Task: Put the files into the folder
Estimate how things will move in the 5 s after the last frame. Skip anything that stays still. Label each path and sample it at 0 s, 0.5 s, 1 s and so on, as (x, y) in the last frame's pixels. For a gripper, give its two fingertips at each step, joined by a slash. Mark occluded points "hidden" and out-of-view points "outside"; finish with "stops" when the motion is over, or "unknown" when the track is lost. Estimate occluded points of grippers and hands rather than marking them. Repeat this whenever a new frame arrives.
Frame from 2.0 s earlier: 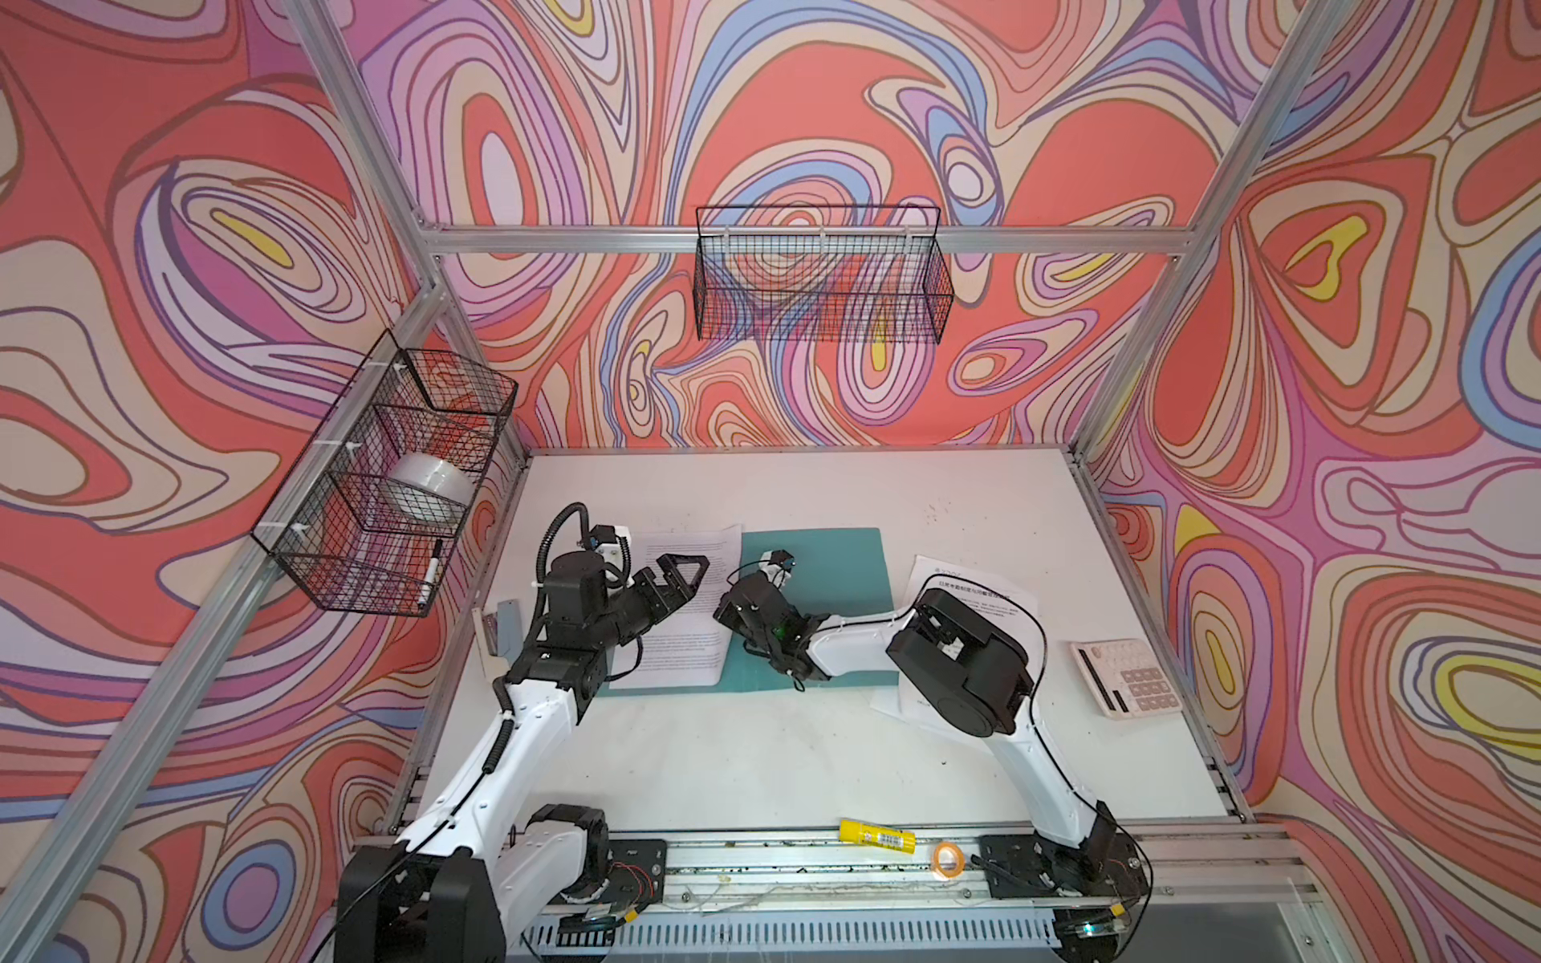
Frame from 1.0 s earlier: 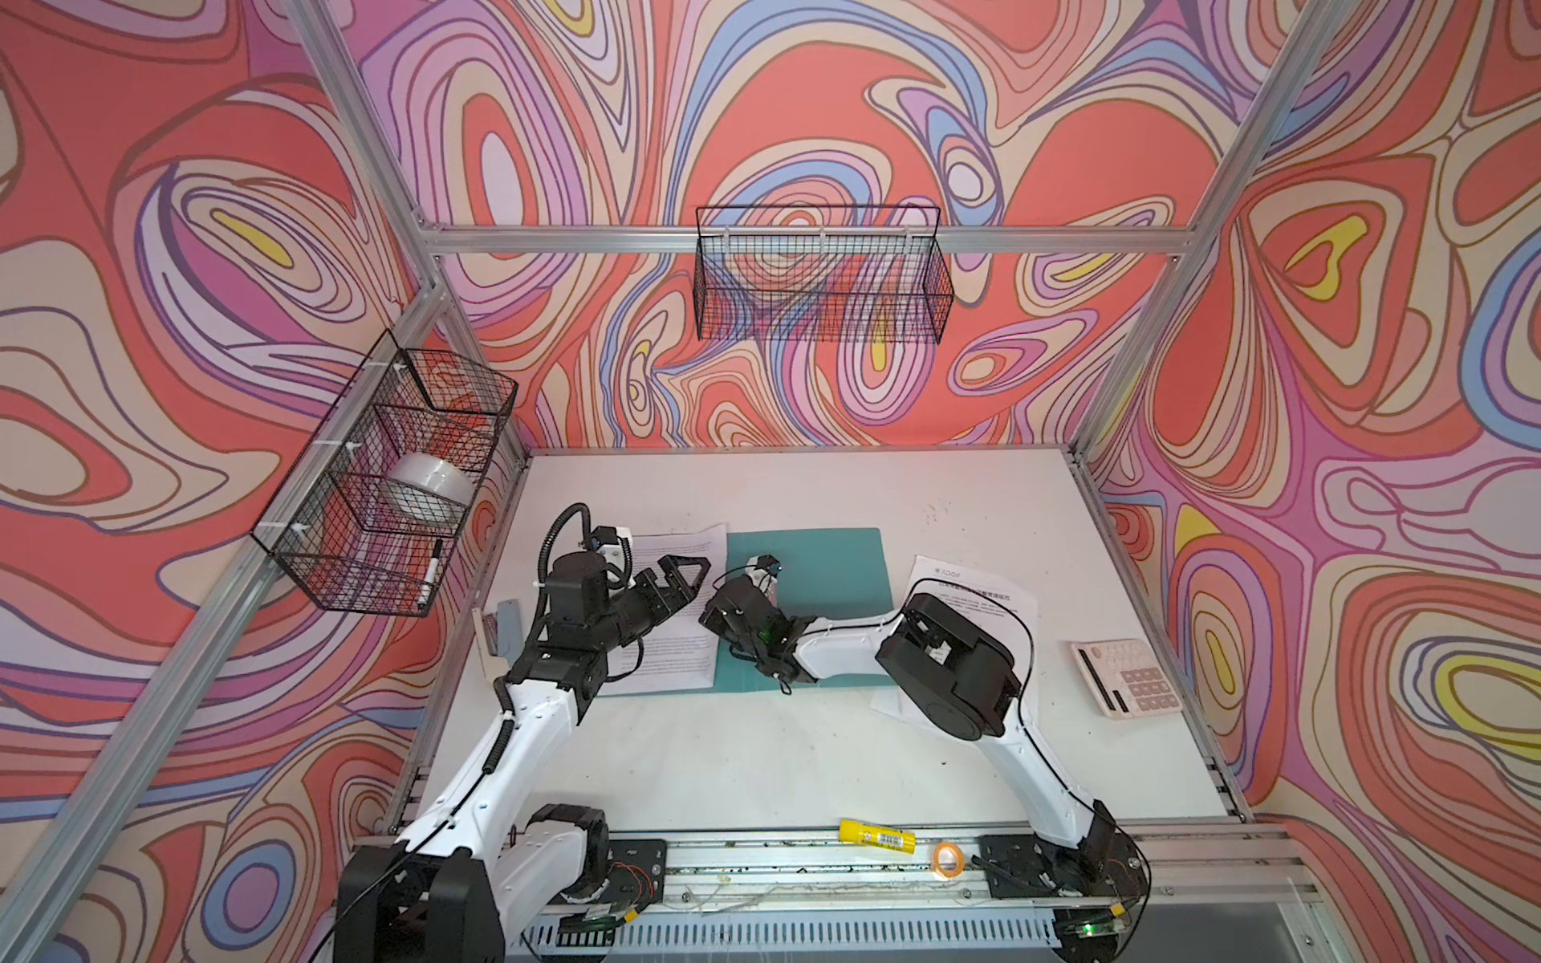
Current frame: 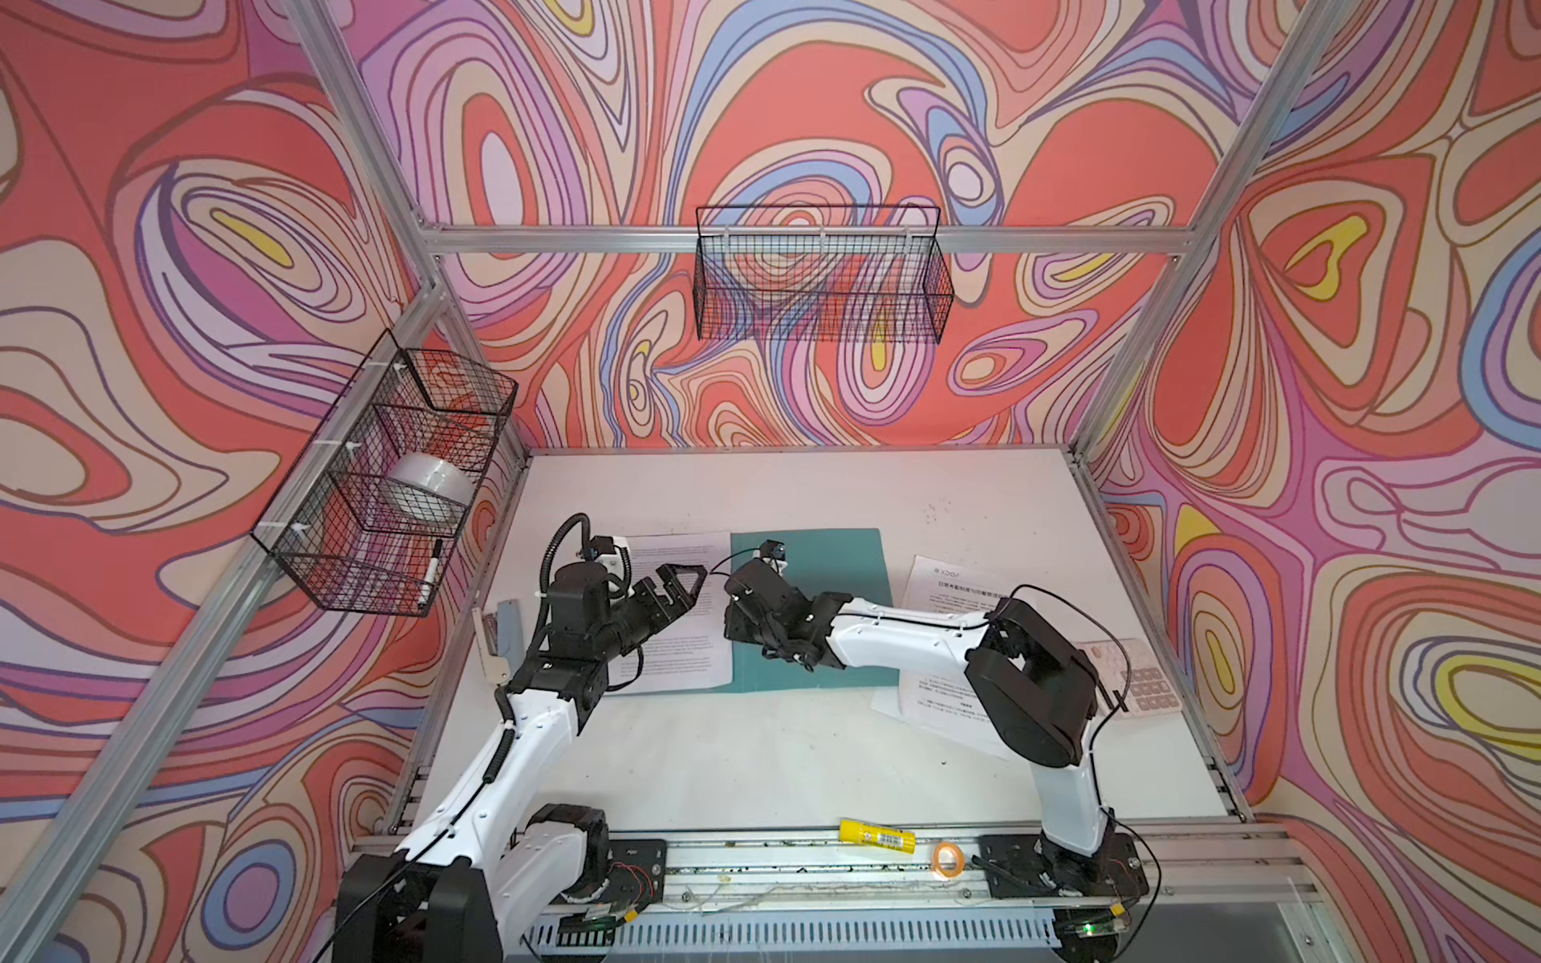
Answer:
robot's left gripper: (668, 599)/(702, 572) (669, 599)/(703, 572) (671, 601)/(705, 574) (675, 602)/(708, 576) (675, 603)/(708, 576) (675, 603)/(708, 576) (673, 603)/(707, 576) (635, 592)/(683, 565) (669, 611)/(711, 590) (692, 626)/(728, 608) (697, 634)/(730, 617)
robot's right gripper: (726, 613)/(746, 617) (731, 661)/(747, 663) (726, 670)/(728, 670) (719, 681)/(719, 681) (710, 679)/(724, 681) (721, 667)/(725, 667) (709, 679)/(709, 679) (723, 645)/(735, 646) (757, 564)/(761, 563) (759, 572)/(760, 572) (769, 611)/(770, 610)

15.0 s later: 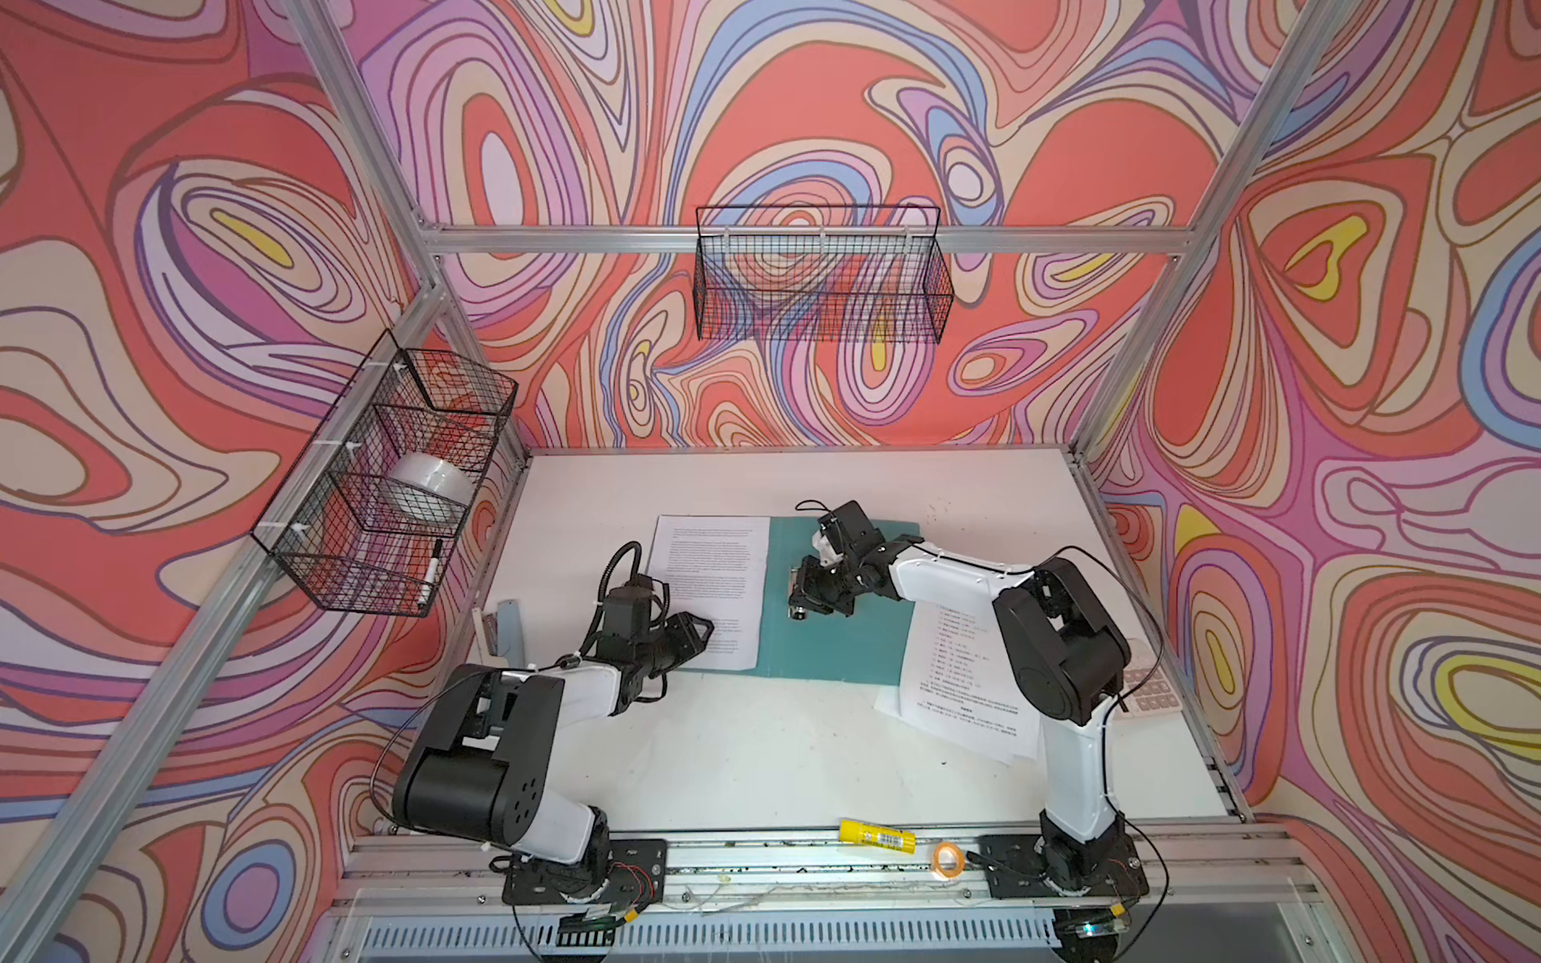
robot's left gripper: (693, 638)/(710, 628) (693, 638)/(710, 628) (688, 642)/(706, 631) (676, 658)/(695, 646) (676, 658)/(695, 646) (670, 661)/(695, 646) (656, 612)/(700, 591) (740, 566)/(784, 562) (839, 540)/(880, 542) (886, 536)/(921, 537) (912, 537)/(942, 537)
robot's right gripper: (792, 600)/(792, 600) (792, 563)/(800, 568) (790, 613)/(791, 614) (755, 590)/(757, 591) (761, 546)/(762, 547) (775, 529)/(781, 533) (873, 518)/(892, 526) (926, 564)/(943, 572) (972, 554)/(990, 563) (981, 537)/(999, 547) (982, 533)/(1001, 542)

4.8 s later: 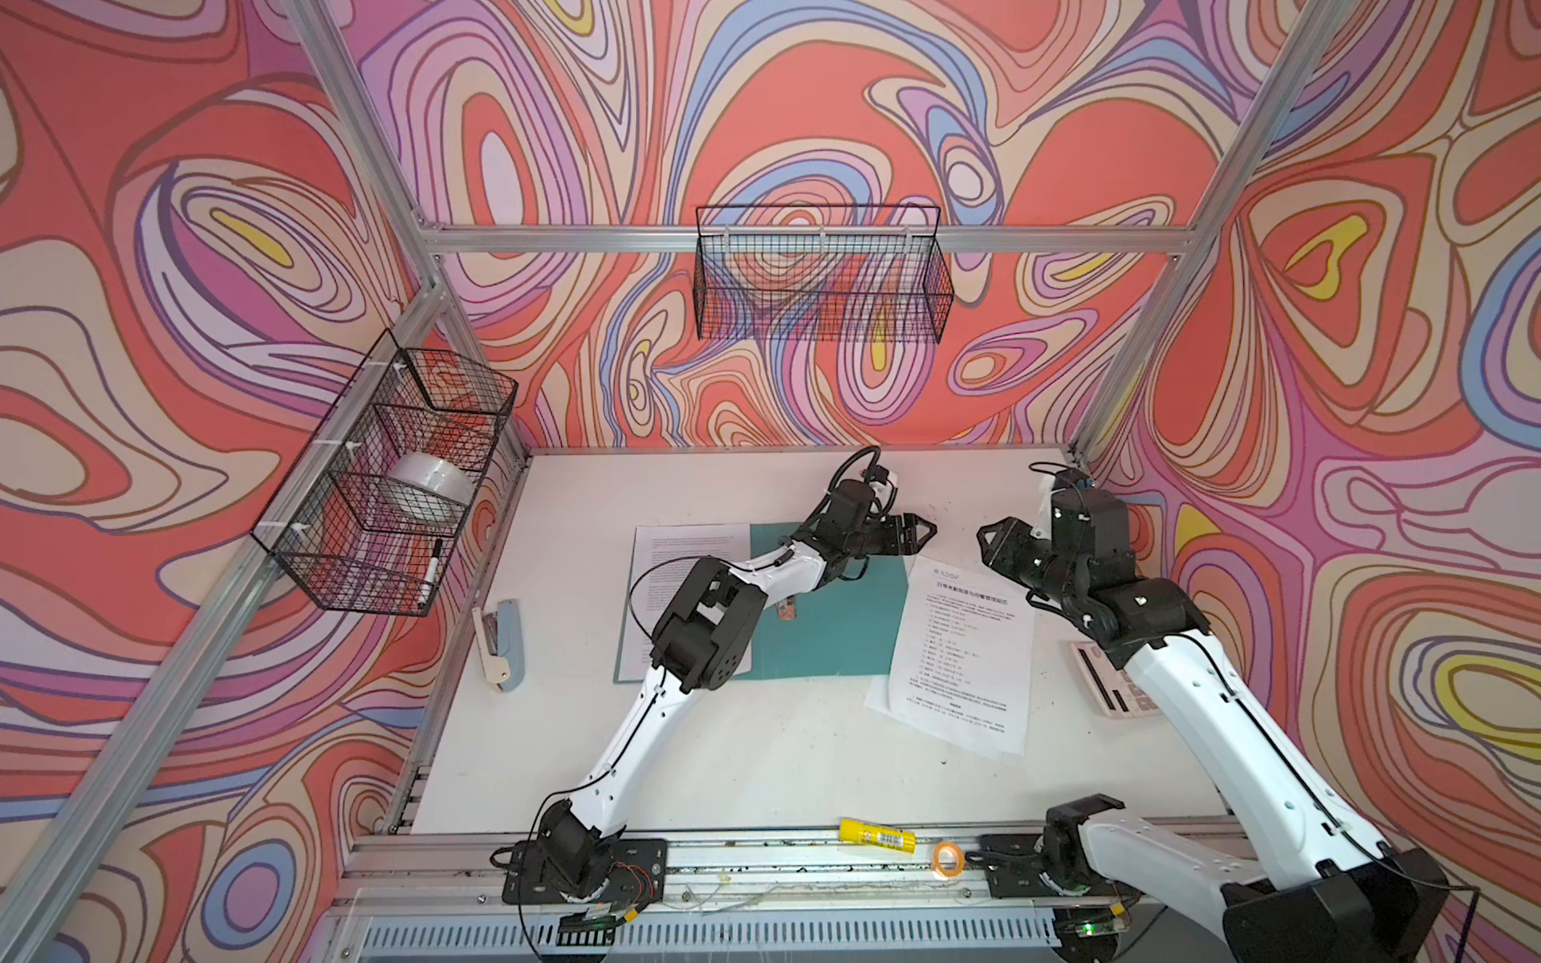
papers with bold heading: (961, 655) (961, 655) (961, 655) (961, 655) (962, 656) (977, 659) (998, 657) (1020, 639) (1032, 689) (960, 652) (889, 631)
robot's left gripper: (907, 531)/(938, 530) (914, 548)/(942, 547) (921, 555)/(944, 554) (924, 562)/(943, 562) (925, 567)/(937, 567) (939, 572)/(940, 572) (972, 566)/(972, 566) (1001, 538)/(1002, 538) (1039, 599)/(1040, 599) (954, 542)/(955, 542) (869, 512)/(870, 512)
robot's right gripper: (981, 532)/(999, 542) (982, 533)/(1000, 542) (975, 532)/(993, 541) (973, 534)/(991, 543) (973, 532)/(990, 540) (973, 531)/(989, 539) (983, 516)/(1001, 524) (1016, 491)/(1034, 499) (1036, 468)/(1053, 477) (1021, 467)/(1039, 476) (983, 491)/(1003, 501)

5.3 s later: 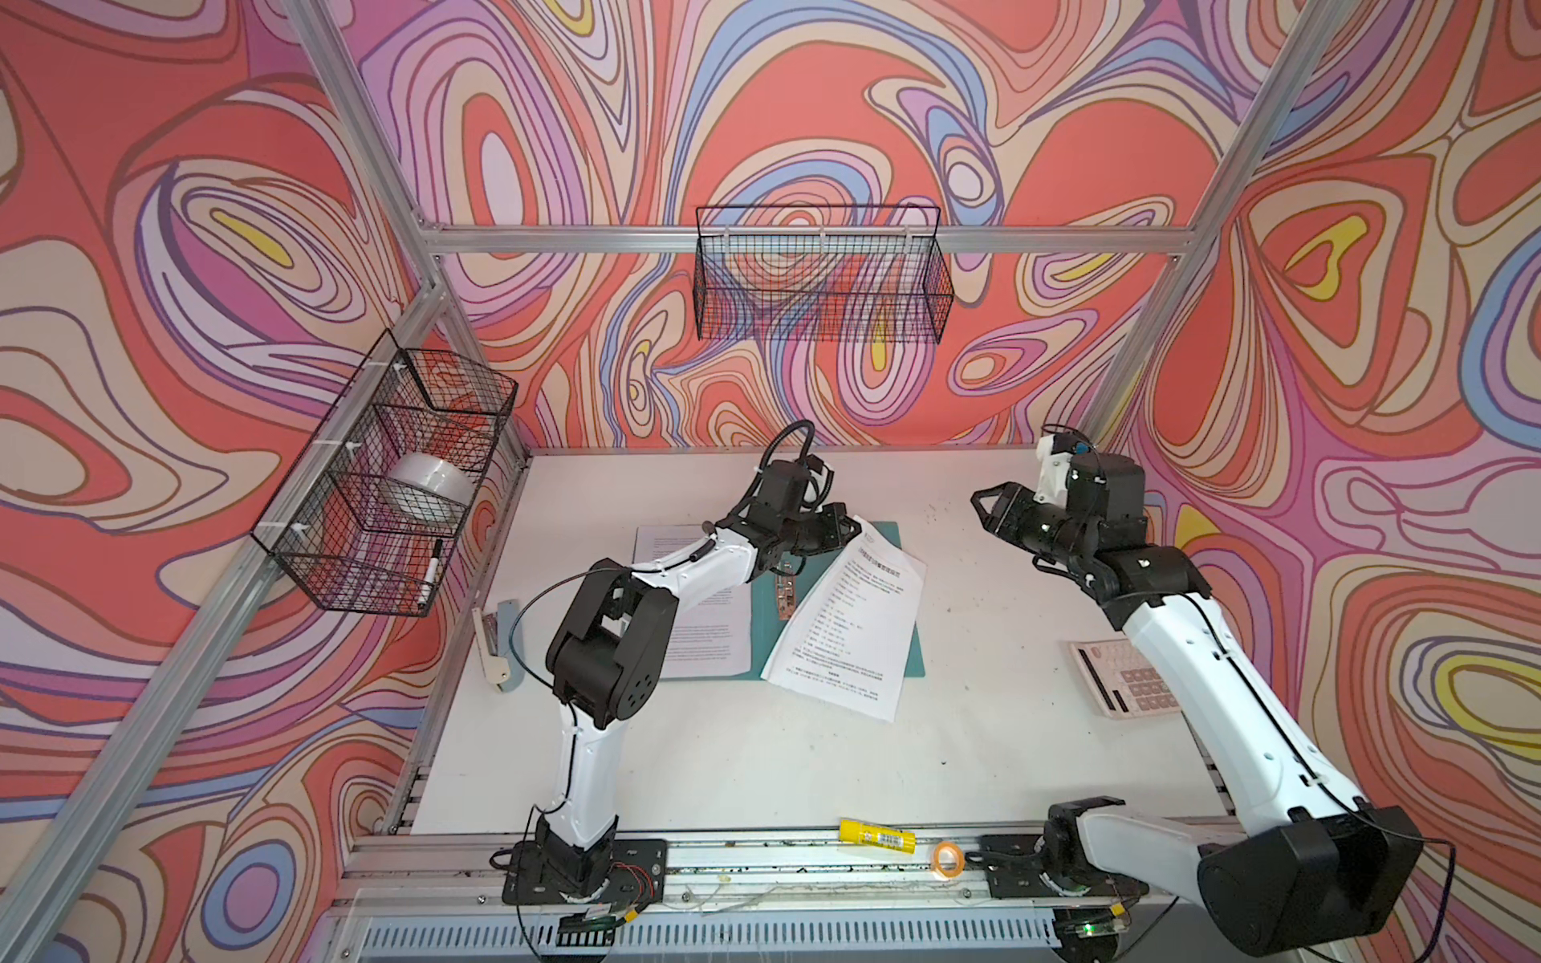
papers with bold heading: (850, 624) (866, 610) (882, 595) (871, 596) (861, 597) stops
robot's left gripper: (860, 529)/(861, 529) (860, 514)/(860, 514) (831, 508)/(832, 508) (816, 527)/(817, 526) (802, 528)/(803, 528) (796, 536)/(796, 536) (801, 532)/(802, 532) (798, 536)/(799, 535) (793, 534)/(794, 534) (782, 530)/(797, 526) (758, 519)/(775, 515)

